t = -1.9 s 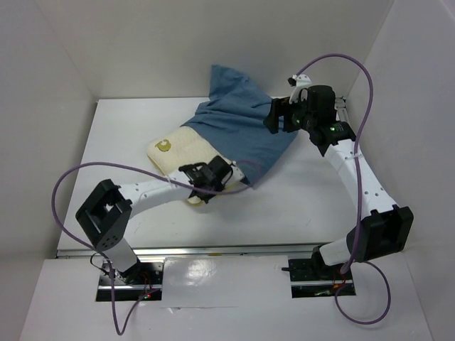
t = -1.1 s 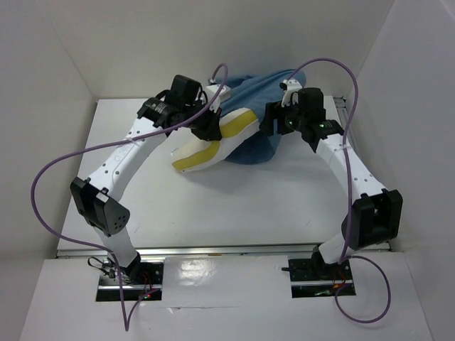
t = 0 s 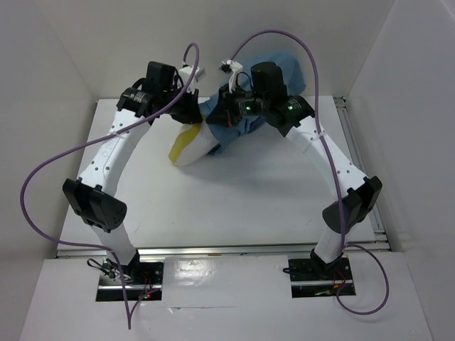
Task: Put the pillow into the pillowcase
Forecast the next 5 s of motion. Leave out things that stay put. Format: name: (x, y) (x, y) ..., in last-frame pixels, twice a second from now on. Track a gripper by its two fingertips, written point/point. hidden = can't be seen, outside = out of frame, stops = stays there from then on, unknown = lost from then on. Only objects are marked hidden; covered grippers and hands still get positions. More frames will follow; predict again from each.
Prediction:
cream pillow with yellow stripe: (217, 126) (224, 129) (219, 130) (217, 128) (220, 134) (223, 137) (226, 138) (228, 140) (222, 135) (218, 132) (224, 133)
blue pillowcase: (253, 101) (250, 122) (246, 123) (247, 114) (252, 132) (254, 141) (253, 141) (253, 142) (251, 129) (244, 127) (250, 131)
robot's left gripper: (201, 119)/(201, 119) (201, 126)/(201, 126) (201, 126)/(201, 126) (198, 125)/(198, 125) (196, 123)/(196, 123) (194, 117)/(194, 117) (192, 113)/(192, 113) (190, 120)/(190, 120) (190, 129)/(190, 129) (196, 127)/(196, 127) (204, 137)/(216, 139)
robot's right gripper: (206, 121)/(206, 121) (259, 88)/(272, 85) (270, 114)/(270, 114) (243, 87)/(243, 87) (209, 117)/(209, 117) (207, 119)/(207, 119) (184, 129)/(184, 129) (215, 108)/(215, 108) (217, 100)/(217, 100) (216, 105)/(227, 101) (226, 107)/(237, 102)

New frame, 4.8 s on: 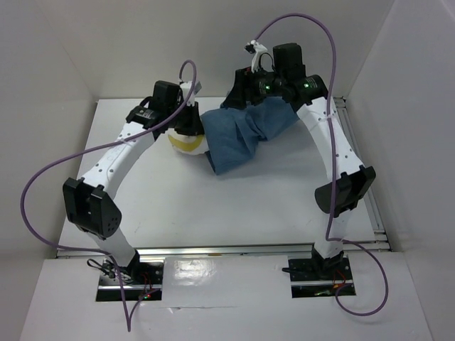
cream pillow with yellow stripe: (222, 131) (229, 137) (233, 141) (232, 141) (232, 141) (232, 142) (231, 145) (231, 147) (230, 154) (231, 161) (231, 161)
blue pillowcase: (247, 129) (255, 135) (261, 138) (262, 138) (262, 138) (262, 137) (262, 135) (261, 134) (254, 132) (241, 131) (241, 131)
robot's left gripper: (203, 131)/(204, 131) (195, 134)/(212, 137) (166, 128)/(187, 130) (147, 131)/(168, 132) (150, 134)/(170, 134) (173, 122)/(177, 122) (190, 111)/(190, 111) (194, 126)/(197, 127) (192, 151)/(192, 151) (183, 155)/(192, 161) (172, 159)/(181, 173)
robot's right gripper: (224, 104)/(235, 99) (229, 138)/(238, 132) (215, 141)/(224, 135) (202, 144)/(211, 139) (205, 160)/(212, 155) (221, 179)/(221, 179) (256, 183)/(256, 183) (242, 163)/(245, 162) (254, 162)/(257, 162) (252, 157)/(254, 156) (251, 159)/(254, 157)

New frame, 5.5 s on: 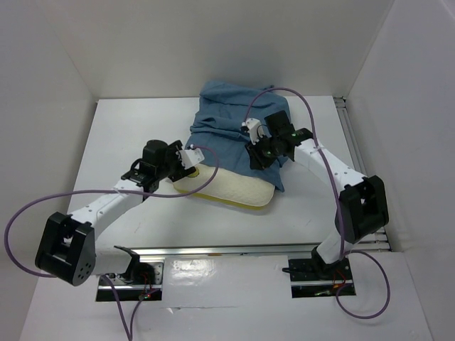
robot's left gripper: (177, 151)/(186, 167) (184, 150)/(192, 165) (187, 151)/(195, 166) (189, 144)/(195, 154) (192, 151)/(192, 151) stops
robot's right gripper: (251, 167)/(253, 164) (233, 174)/(236, 171) (235, 180)/(238, 178) (236, 185)/(239, 182) (254, 181)/(259, 178) (270, 192)/(278, 185) (278, 197)/(285, 190) (273, 197)/(279, 191) (281, 188)/(281, 188) (279, 174)/(279, 173) (275, 188)/(283, 180)

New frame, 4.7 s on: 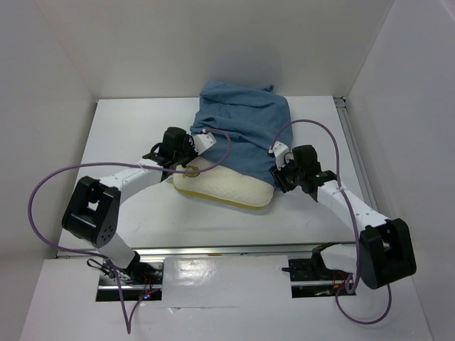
cream pillow with yellow stripe: (231, 161) (231, 161) (231, 161) (231, 161) (231, 158) (232, 143) (234, 115) (235, 111) (231, 133) (225, 138) (221, 145)
blue pillowcase: (242, 131) (242, 131) (242, 131) (242, 129) (242, 124) (238, 118) (234, 109) (234, 104) (231, 129) (227, 146) (222, 180)
robot's left gripper: (190, 151)/(190, 151) (190, 151)/(190, 151) (190, 150)/(190, 150) (190, 150)/(190, 150) (188, 153)/(188, 153) (188, 133)/(188, 133) (170, 78)/(170, 78) (160, 72)/(160, 72) (166, 107)/(166, 107) (137, 111)/(137, 111) (140, 89)/(140, 89)
robot's right gripper: (276, 183)/(282, 178) (275, 192)/(282, 185) (275, 196)/(280, 191) (274, 189)/(274, 189) (280, 154)/(280, 154) (283, 144)/(283, 144) (298, 81)/(298, 81) (307, 62)/(307, 62) (298, 89)/(298, 89) (337, 111)/(337, 111) (333, 93)/(333, 93)

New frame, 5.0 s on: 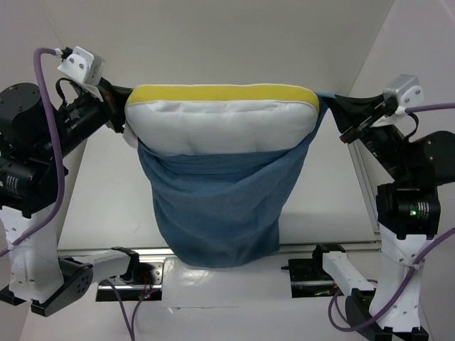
cream pillow with yellow stripe: (220, 146) (222, 131) (223, 115) (220, 114) (215, 132) (209, 163) (189, 175) (190, 184) (203, 192) (203, 197) (203, 197)
blue pillowcase: (222, 181) (225, 144) (225, 136) (224, 135) (222, 134) (212, 161) (189, 175) (190, 185) (203, 194) (203, 200) (203, 200)
robot's left gripper: (139, 89)/(139, 89) (131, 77)/(131, 77) (140, 73)/(140, 73) (132, 47)/(132, 47) (108, 59)/(108, 59) (94, 34)/(94, 34) (108, 70)/(108, 70) (131, 74)/(131, 74) (173, 100)/(173, 100) (156, 112)/(177, 115) (191, 108)/(204, 115)
robot's right gripper: (331, 92)/(331, 92) (336, 76)/(336, 76) (323, 75)/(323, 75) (334, 51)/(334, 51) (353, 52)/(353, 52) (371, 43)/(371, 43) (362, 41)/(362, 41) (323, 63)/(333, 56) (298, 89)/(302, 85) (271, 119)/(276, 113) (243, 149)/(244, 147)

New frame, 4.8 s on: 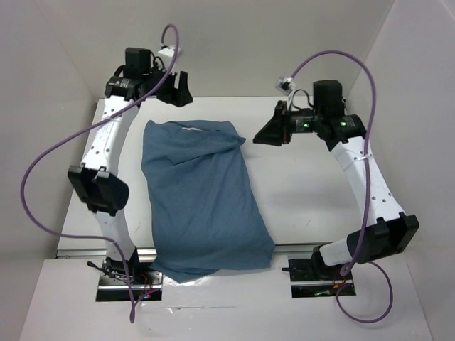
cream pillow with yellow stripe: (203, 197) (203, 197) (203, 196) (199, 188) (189, 173) (191, 178) (200, 174) (221, 178) (226, 181) stops
blue pillowcase: (203, 200) (203, 200) (203, 199) (200, 191) (189, 175) (191, 179) (200, 175) (220, 179) (224, 181) stops
robot's left gripper: (178, 94)/(193, 100) (210, 135)/(219, 147) (212, 137)/(212, 137) (176, 113)/(176, 113) (163, 119)/(163, 119) (167, 124)/(167, 124) (153, 131)/(153, 131) (169, 154)/(169, 154) (158, 123)/(174, 125) (215, 147)/(215, 147) (192, 162)/(192, 162)
robot's right gripper: (253, 139)/(254, 137) (241, 152)/(242, 151) (239, 153)/(240, 152) (232, 157)/(233, 156) (206, 162)/(207, 160) (195, 182)/(195, 182) (227, 175)/(227, 175) (253, 153)/(253, 153) (245, 157)/(245, 157) (246, 161)/(246, 161) (254, 158)/(254, 158)

